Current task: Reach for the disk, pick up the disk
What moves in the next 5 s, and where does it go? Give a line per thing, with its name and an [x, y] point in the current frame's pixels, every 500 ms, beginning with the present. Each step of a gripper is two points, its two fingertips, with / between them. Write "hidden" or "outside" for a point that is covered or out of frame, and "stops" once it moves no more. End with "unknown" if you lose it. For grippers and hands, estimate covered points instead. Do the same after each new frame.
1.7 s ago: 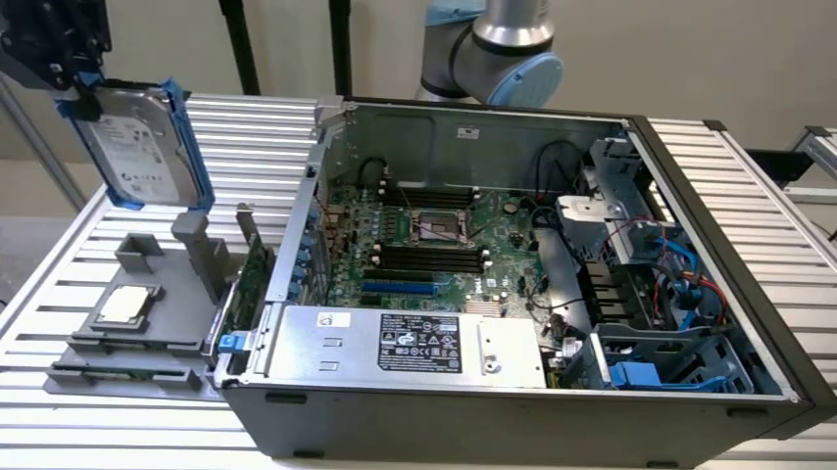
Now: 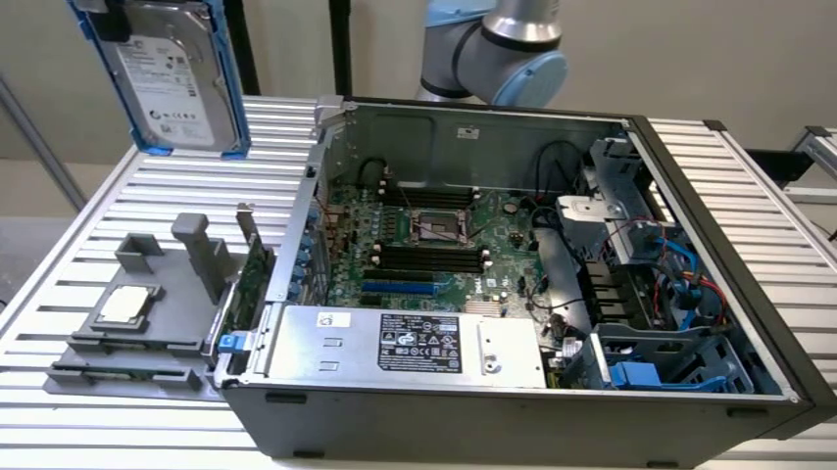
hard disk in blue caddy: [171, 76] [195, 70] [218, 65] [242, 65] [266, 68] [290, 72] [316, 76] [343, 81] [370, 85] [397, 91] [424, 96]
gripper: [132, 25]/[119, 37] [152, 9]/[141, 21] [177, 4]/[167, 16] [203, 7]/[194, 18] [229, 10]/[221, 22] [255, 15]/[248, 26] [282, 19]/[275, 31] [308, 24]/[303, 36] [336, 29]/[332, 42] [363, 34]/[361, 47] [392, 39]/[390, 53]

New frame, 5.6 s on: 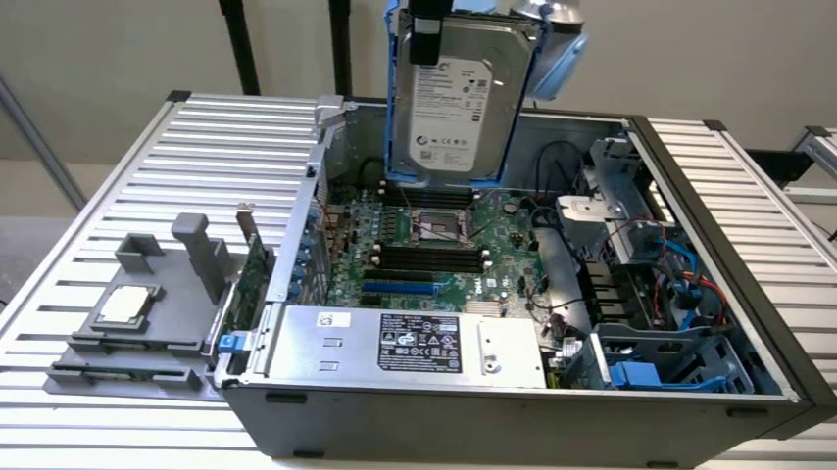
hard disk in blue caddy: [456, 103] [486, 109] [515, 115] [544, 122] [572, 129] [601, 136] [628, 143] [650, 155] [671, 168] [693, 180] [715, 193]
gripper: [426, 46]/[426, 60] [456, 51]/[457, 66] [486, 57]/[489, 72] [516, 63]/[521, 79] [548, 70]/[554, 86] [578, 77]/[586, 94] [603, 86]/[612, 103] [623, 97]/[634, 115] [643, 108]/[655, 128] [664, 121]/[677, 141] [687, 134]/[702, 156]

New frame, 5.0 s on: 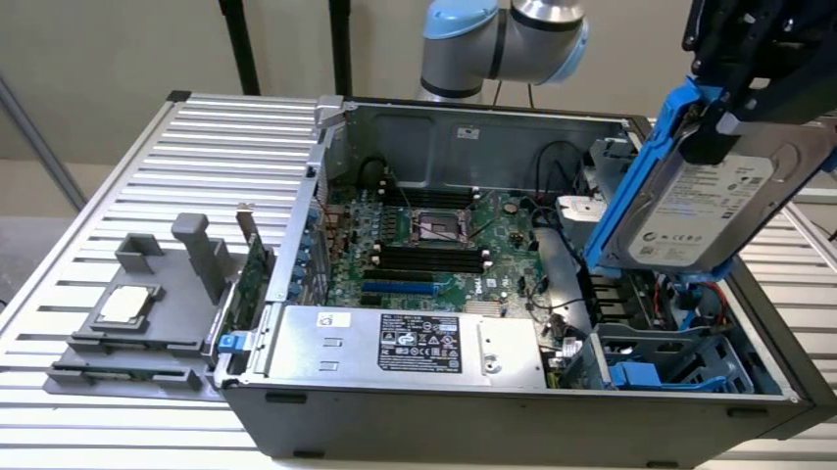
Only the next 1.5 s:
hard disk in blue caddy: [715, 193] [739, 209] [760, 223] [779, 235]
gripper: [687, 134]/[702, 156] [712, 147]/[730, 172] [738, 160]/[757, 185] [760, 168]/[781, 195]

